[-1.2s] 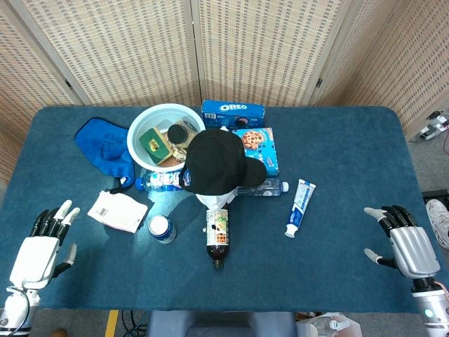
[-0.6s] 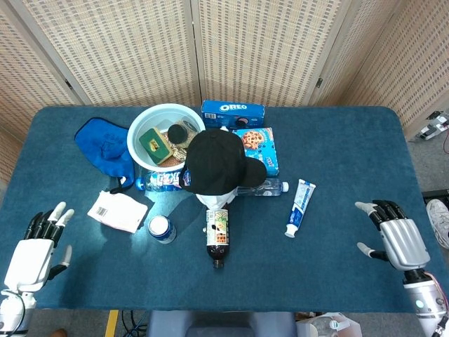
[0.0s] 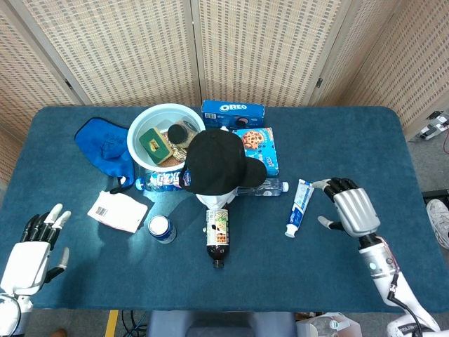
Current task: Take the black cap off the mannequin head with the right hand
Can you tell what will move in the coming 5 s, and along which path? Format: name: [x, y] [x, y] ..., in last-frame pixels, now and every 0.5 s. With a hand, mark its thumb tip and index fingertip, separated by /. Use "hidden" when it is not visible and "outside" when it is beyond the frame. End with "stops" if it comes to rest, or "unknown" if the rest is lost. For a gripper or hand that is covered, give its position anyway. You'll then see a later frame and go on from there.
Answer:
black baseball cap: [220, 163] [220, 163] [220, 163] [220, 163] [219, 162] [216, 157] [215, 142] [225, 119] [249, 107] [290, 118] [309, 133]
right robot hand: [319, 218]/[313, 185] [284, 204]/[277, 175] [265, 194]/[260, 170] [255, 189]/[251, 168] [253, 181]/[251, 166] [251, 169]/[249, 157] [247, 148]/[246, 139] [252, 128]/[253, 121] [277, 116]/[279, 109] [314, 127]/[316, 119] [330, 143]/[330, 135]

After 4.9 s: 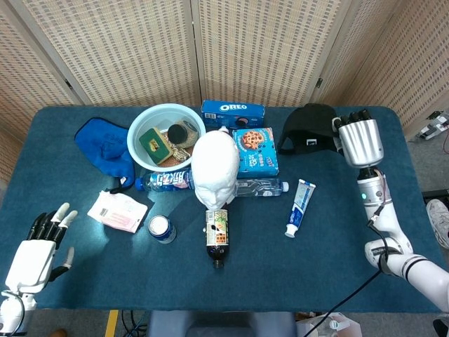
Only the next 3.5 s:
black baseball cap: [313, 131] [295, 144] [287, 170] [291, 174] [293, 182] [290, 193] stops
left robot hand: [72, 248]/[76, 212] [71, 249]/[74, 213] [69, 250]/[72, 214] [67, 250]/[71, 214] [66, 251]/[69, 214] [64, 250]/[67, 214] stops
right robot hand: [334, 138]/[335, 130] [313, 165]/[310, 157] [302, 194]/[298, 186] [300, 206]/[290, 187] [293, 223]/[274, 189] [293, 229]/[274, 195] [329, 219]/[317, 185] [362, 228]/[354, 192]

